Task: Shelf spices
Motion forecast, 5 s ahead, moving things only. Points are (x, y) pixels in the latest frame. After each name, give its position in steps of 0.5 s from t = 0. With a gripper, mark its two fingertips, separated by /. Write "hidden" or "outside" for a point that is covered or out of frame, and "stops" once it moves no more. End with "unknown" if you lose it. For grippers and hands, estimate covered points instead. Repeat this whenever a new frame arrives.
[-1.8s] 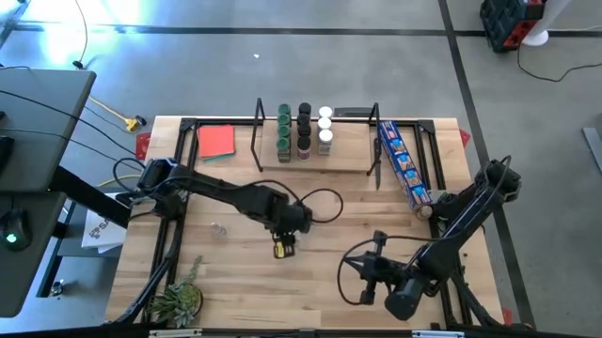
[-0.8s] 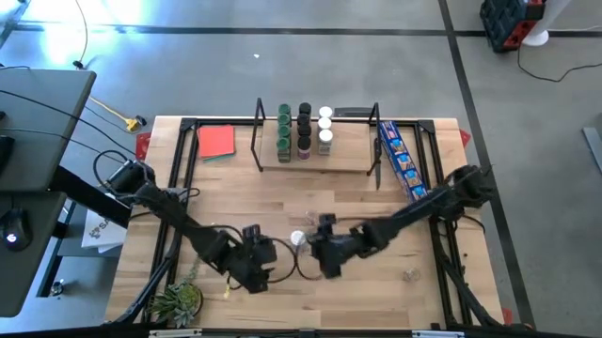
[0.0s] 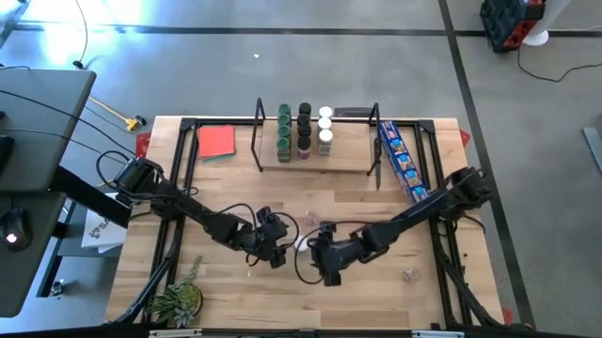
white-capped spice jar: (302, 245) (303, 247) (303, 247) (304, 246) (304, 246) (304, 246) (304, 245) (304, 246) (305, 250) (307, 257) (309, 264)
robot's left gripper: (288, 227)/(293, 243) (290, 239)/(294, 255) (295, 242)/(299, 258) (291, 242)/(296, 258) (282, 243)/(285, 262) (281, 238)/(284, 258) (278, 237)/(282, 255) (277, 239)/(281, 258) (279, 242)/(283, 261) (286, 250)/(290, 264) (298, 248)/(300, 252)
robot's right gripper: (310, 263)/(309, 247) (314, 259)/(319, 244) (309, 245)/(313, 230) (315, 258)/(318, 242) (305, 252)/(308, 236) (296, 258)/(298, 238) (294, 261)/(297, 240) (296, 251)/(300, 233) (297, 254)/(300, 240) (322, 252)/(328, 242) (310, 248)/(312, 243)

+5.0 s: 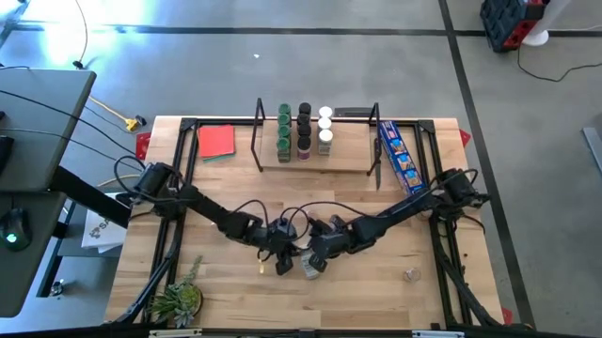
white-capped spice jar: (309, 264) (305, 256) (301, 253) (298, 259) (297, 257) (298, 250) (299, 250) (302, 245) (305, 240) (322, 204) (328, 167)
robot's left gripper: (298, 248)/(300, 252) (296, 243)/(297, 247) (299, 241)/(300, 244) (292, 244)/(293, 248) (287, 261)/(288, 264) (286, 252)/(287, 256) (287, 242)/(288, 245) (290, 242)/(291, 246) (290, 241)/(292, 245) (278, 236)/(280, 240) (277, 234)/(279, 237)
robot's right gripper: (310, 248)/(312, 243) (305, 241)/(308, 236) (313, 250)/(316, 245) (322, 245)/(324, 240) (306, 273)/(306, 266) (313, 258)/(314, 252) (310, 255)/(312, 241) (299, 260)/(299, 242) (295, 255)/(296, 242) (323, 209)/(325, 196) (323, 168)/(323, 156)

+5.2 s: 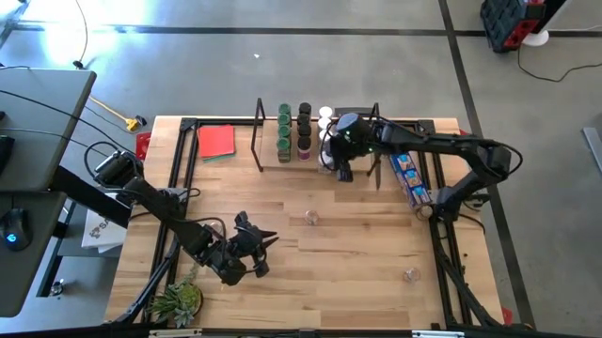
robot's left gripper: (277, 234)/(279, 237) (277, 235)/(279, 238) (277, 235)/(279, 239) (277, 235)/(279, 239) (277, 236)/(278, 239) (278, 232)/(280, 236) (278, 233)/(280, 236) (246, 255)/(247, 259) (205, 238)/(209, 247) (234, 225)/(236, 236) (222, 206)/(223, 215)
robot's right gripper: (323, 165)/(322, 153) (323, 162)/(322, 150) (324, 158)/(323, 145) (325, 155)/(324, 139) (327, 182)/(327, 173) (326, 166)/(327, 163) (328, 160)/(329, 158) (330, 192)/(331, 189) (331, 236)/(331, 232) (334, 242)/(334, 238) (333, 241)/(334, 238)

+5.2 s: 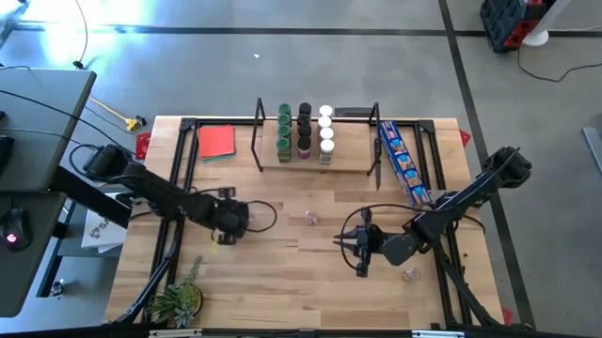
small clear jar: hidden hidden (309, 225) (326, 233) (327, 231) (327, 228) (340, 186) hidden hidden hidden hidden
robot's left gripper: (238, 210)/(238, 218) (276, 225)/(274, 231) (298, 222)/(297, 228) (291, 239)/(291, 246) (285, 243)/(285, 250) (286, 243)/(287, 250) (288, 247)/(289, 253) stops
robot's right gripper: (333, 242)/(334, 238) (333, 242)/(334, 238) (331, 235)/(332, 232) (329, 242)/(330, 233) (321, 238)/(324, 223) (318, 239)/(320, 230) (332, 192)/(336, 181) (350, 111)/(356, 104) (339, 111)/(345, 107) (338, 114)/(345, 110) (340, 124)/(344, 117)

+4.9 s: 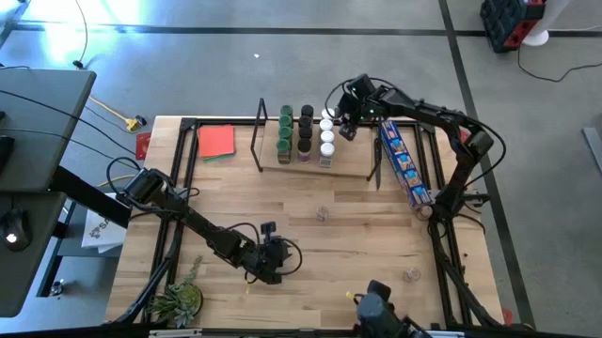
robot's left gripper: (291, 247)/(291, 253) (293, 242)/(294, 249) (293, 243)/(294, 249) (293, 244)/(293, 251) (292, 246)/(293, 252) (291, 246)/(292, 253) (292, 245)/(293, 252) (292, 245)/(293, 252) (283, 236)/(285, 242) (273, 231)/(275, 237) (273, 235)/(275, 242)
robot's right gripper: (340, 123)/(344, 116) (341, 130)/(343, 123) (342, 135)/(345, 126) (344, 131)/(347, 119) (342, 136)/(346, 121) (332, 232)/(334, 213) (316, 283)/(313, 264) (314, 266)/(313, 247) (320, 253)/(321, 236) (313, 237)/(316, 221) (317, 221)/(322, 205)

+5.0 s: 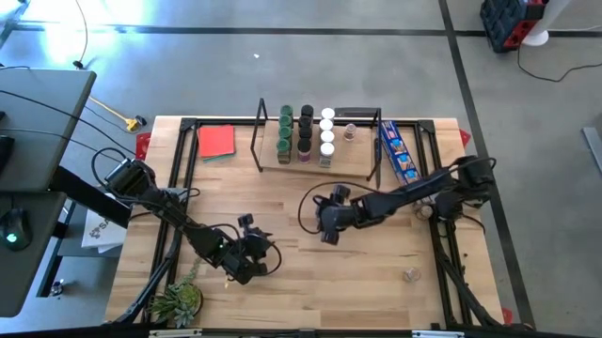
small clear jar: hidden hidden (327, 207) (347, 155) hidden hidden hidden hidden (350, 146) stops
robot's right gripper: (317, 221)/(322, 205) (317, 220)/(319, 211) (326, 210)/(329, 202) (350, 152)/(354, 145) (346, 151)/(351, 145) (343, 150)/(348, 143) (345, 146)/(353, 136) (349, 155)/(355, 141) (391, 256)/(392, 240) (416, 281)/(420, 266) (410, 283)/(413, 271)

